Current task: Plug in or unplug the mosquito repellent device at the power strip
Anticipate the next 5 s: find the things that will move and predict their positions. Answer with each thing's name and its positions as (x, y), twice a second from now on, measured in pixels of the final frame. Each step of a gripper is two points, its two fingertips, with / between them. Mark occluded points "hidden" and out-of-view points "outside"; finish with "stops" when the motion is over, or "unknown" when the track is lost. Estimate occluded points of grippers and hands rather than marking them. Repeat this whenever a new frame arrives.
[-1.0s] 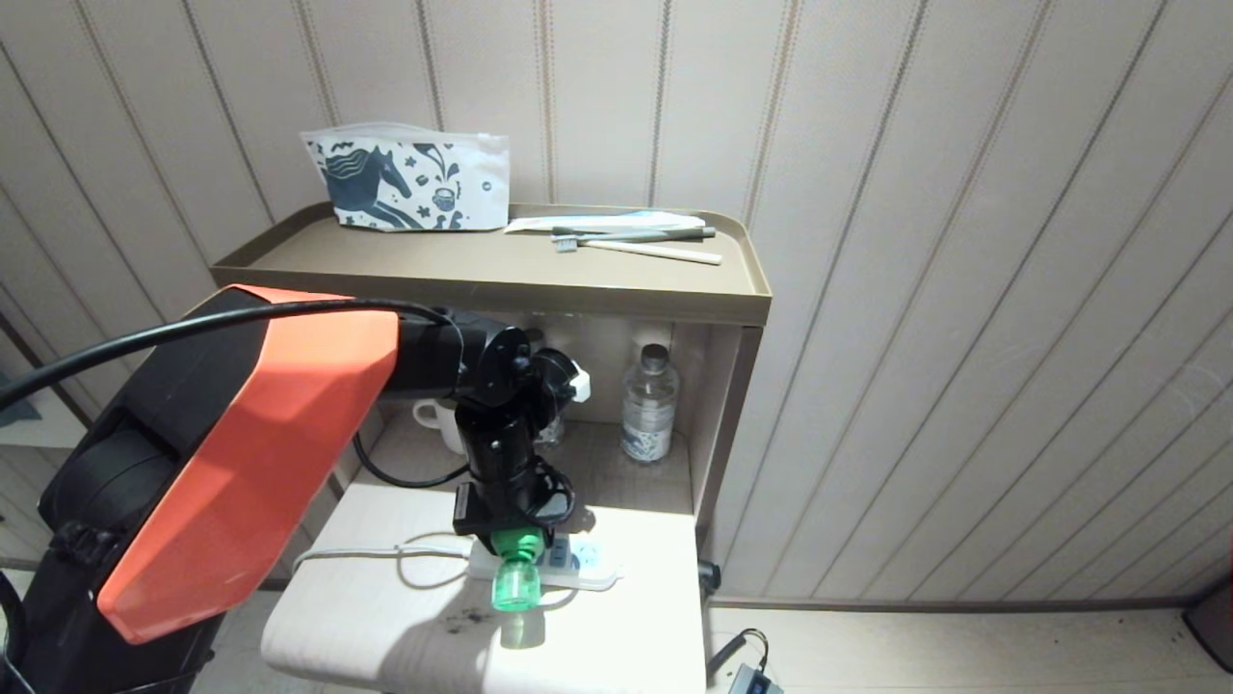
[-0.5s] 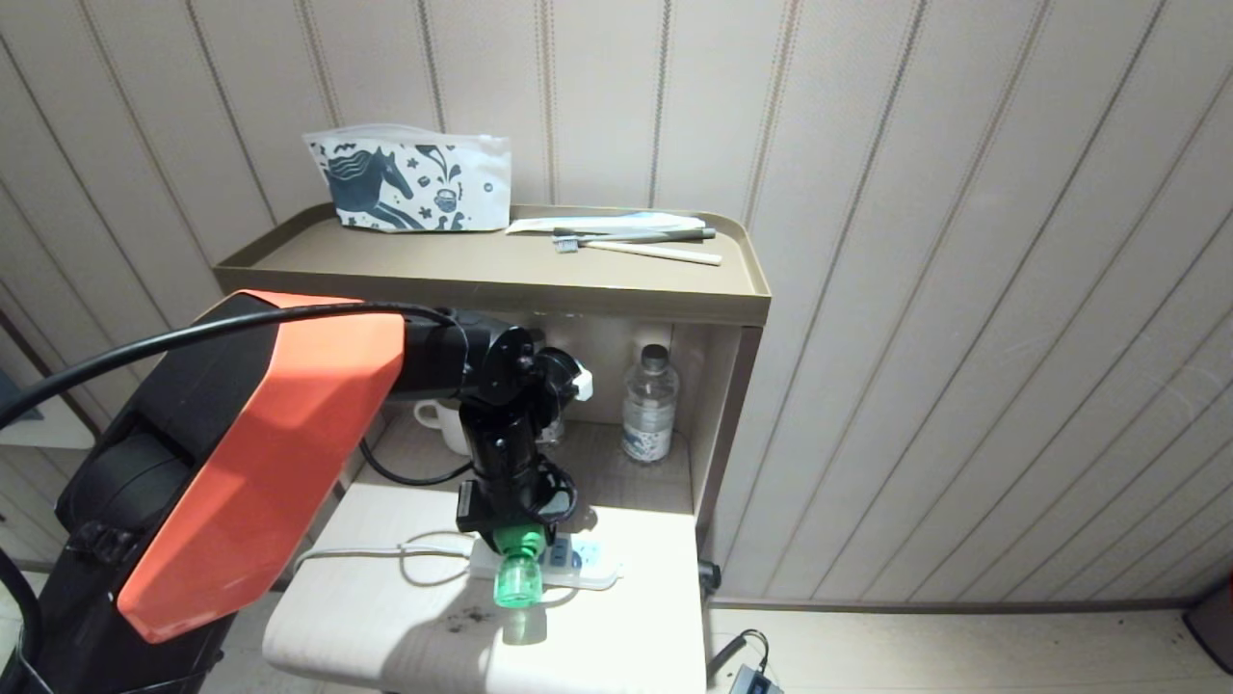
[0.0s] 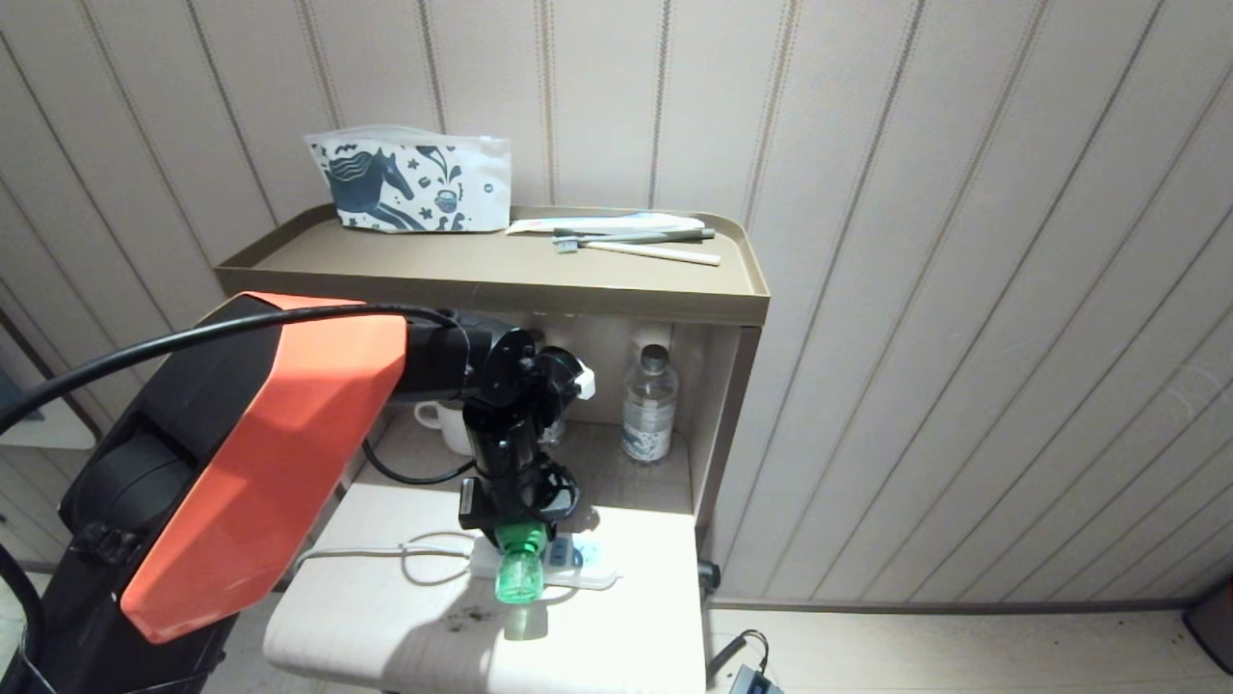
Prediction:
green mosquito repellent device: (520, 561) (522, 559) (524, 561) (526, 565) (527, 568) (523, 563) (514, 555) (503, 550) (498, 546) stops
white power strip: (543, 561) (543, 561) (543, 561) (543, 561) (543, 561) (538, 557) (528, 552) (519, 549) stops
robot's left gripper: (509, 550)/(555, 544) (504, 547)/(550, 542) (504, 553)/(551, 546) (501, 560)/(548, 552) (499, 566)/(545, 559) (489, 563)/(534, 557) (466, 549)/(509, 540) (456, 549)/(499, 540) (443, 546)/(504, 533) (437, 527)/(514, 510) (432, 515)/(519, 495)

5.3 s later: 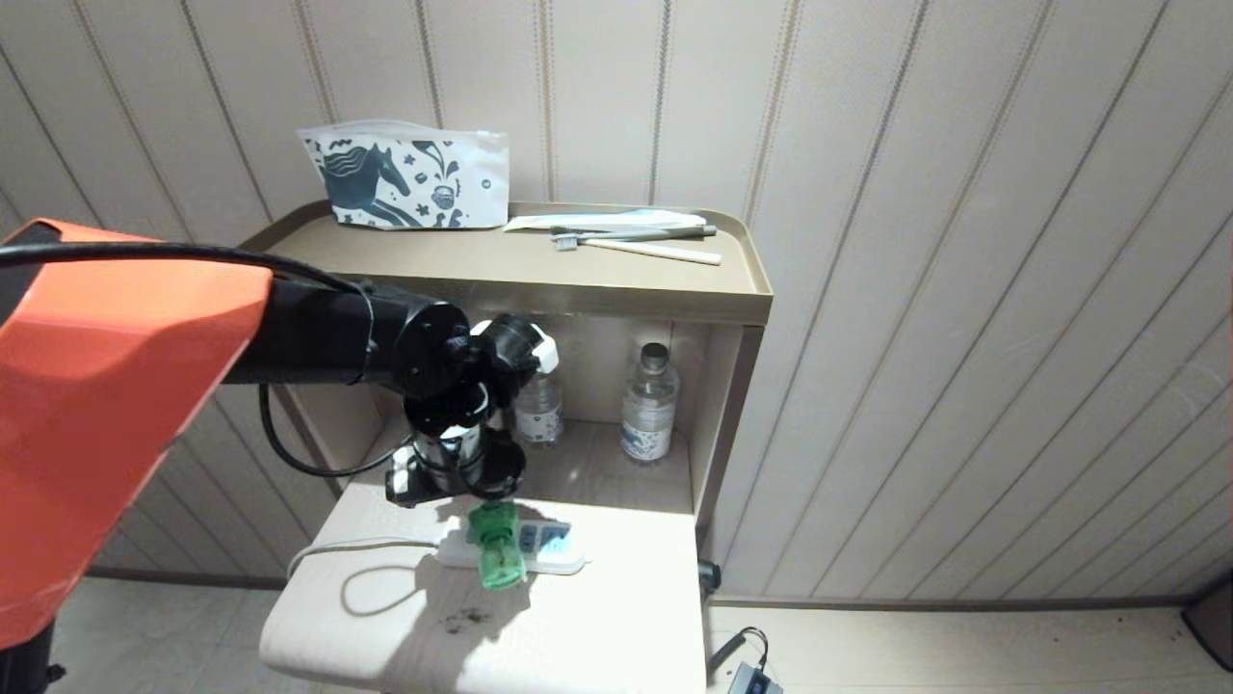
robot's left gripper: (417, 510)/(511, 491) (395, 456)/(476, 442) (244, 405)/(247, 405) outside outside outside outside outside stops

